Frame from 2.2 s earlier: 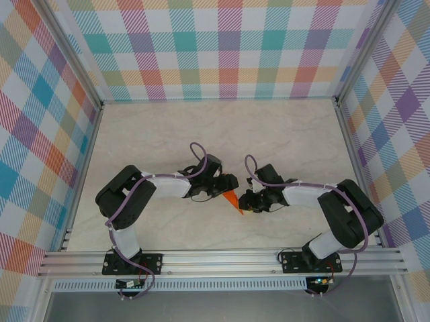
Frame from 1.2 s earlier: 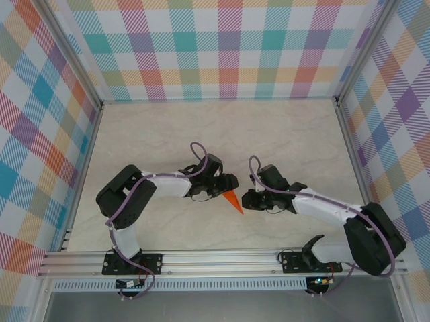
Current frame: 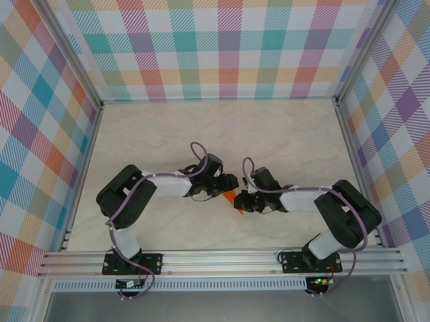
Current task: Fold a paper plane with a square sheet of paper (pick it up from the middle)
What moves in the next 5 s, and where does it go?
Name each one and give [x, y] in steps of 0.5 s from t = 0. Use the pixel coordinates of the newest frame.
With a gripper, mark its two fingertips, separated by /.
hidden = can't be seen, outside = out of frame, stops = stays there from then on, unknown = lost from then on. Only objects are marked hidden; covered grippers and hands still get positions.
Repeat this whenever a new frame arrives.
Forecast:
robot's right gripper: [233, 206]/[234, 206] [233, 208]/[234, 208] [236, 212]/[238, 212] [241, 211]/[242, 212] [234, 201]/[236, 202] [233, 199]/[235, 200] [235, 200]/[238, 201] stops

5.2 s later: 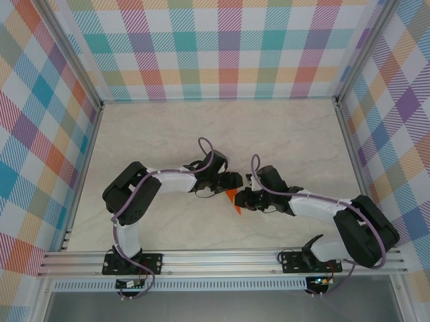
robot's left gripper: [230, 188]/[241, 185] [230, 188]/[241, 185] [229, 187]/[242, 184] [229, 184]/[241, 182] [231, 184]/[243, 181] [233, 184]/[244, 180] [226, 180]/[238, 176] [223, 179]/[236, 174] [220, 176]/[233, 171] [218, 173]/[230, 168] [206, 159]/[218, 154]

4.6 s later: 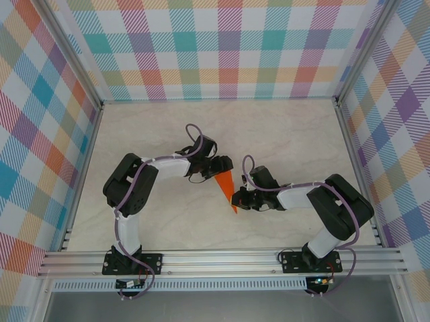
robot's left gripper: [218, 172]/[230, 167] [206, 158]/[218, 153] [229, 182]/[236, 180] [229, 187]/[236, 185] [229, 187]/[236, 185] [229, 187]/[236, 185] [229, 186]/[236, 185] [230, 186]/[237, 185] [230, 186]/[237, 184] [224, 181]/[232, 180] [219, 177]/[228, 175]
robot's right gripper: [231, 204]/[231, 204] [231, 204]/[231, 204] [231, 204]/[231, 204] [232, 204]/[232, 204] [230, 207]/[231, 208] [234, 210]/[235, 210] [241, 215]/[244, 216] [232, 203]/[234, 204] stops

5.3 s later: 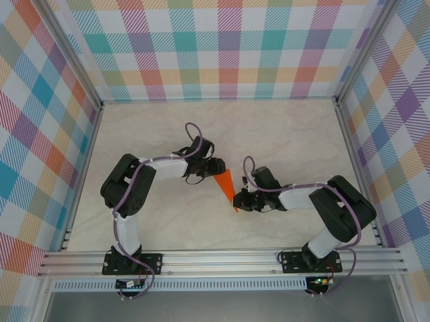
robot's left gripper: [214, 171]/[223, 169] [203, 161]/[214, 158] [213, 179]/[230, 177] [216, 182]/[227, 181] [215, 185]/[215, 185] [212, 188]/[212, 188] [214, 188]/[214, 188] [213, 188]/[213, 188] [213, 188]/[213, 188] [214, 188]/[214, 188] [210, 187]/[215, 186]
robot's right gripper: [232, 206]/[233, 206] [231, 205]/[233, 206] [249, 189]/[260, 193] [251, 200]/[263, 204] [244, 201]/[255, 204] [232, 195]/[241, 197] [225, 192]/[234, 194] [223, 197]/[229, 197] [223, 197]/[229, 196] [223, 198]/[227, 197] [229, 195]/[229, 195]

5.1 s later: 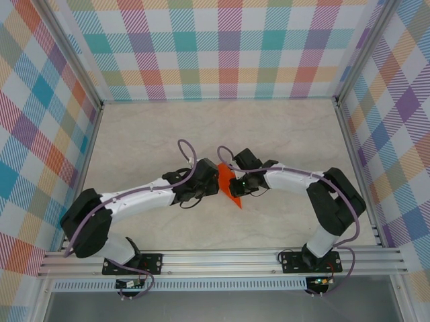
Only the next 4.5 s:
orange folded paper plane: [228, 182] [235, 173] stops
robot's left gripper: [208, 185]/[214, 184] [191, 187]/[199, 185] [187, 189]/[195, 187] [188, 189]/[195, 187] [187, 189]/[195, 187] [183, 187]/[195, 185] [162, 186]/[186, 181] [138, 188]/[162, 180] [121, 179]/[145, 169] [134, 163]/[157, 160]
robot's right gripper: [232, 192]/[233, 192] [237, 182]/[238, 182] [236, 183]/[239, 183] [236, 183]/[240, 183] [234, 175]/[245, 175] [254, 167]/[271, 167] [290, 165]/[314, 168] [285, 159]/[307, 159] [284, 155]/[306, 155] [284, 154]/[306, 154]

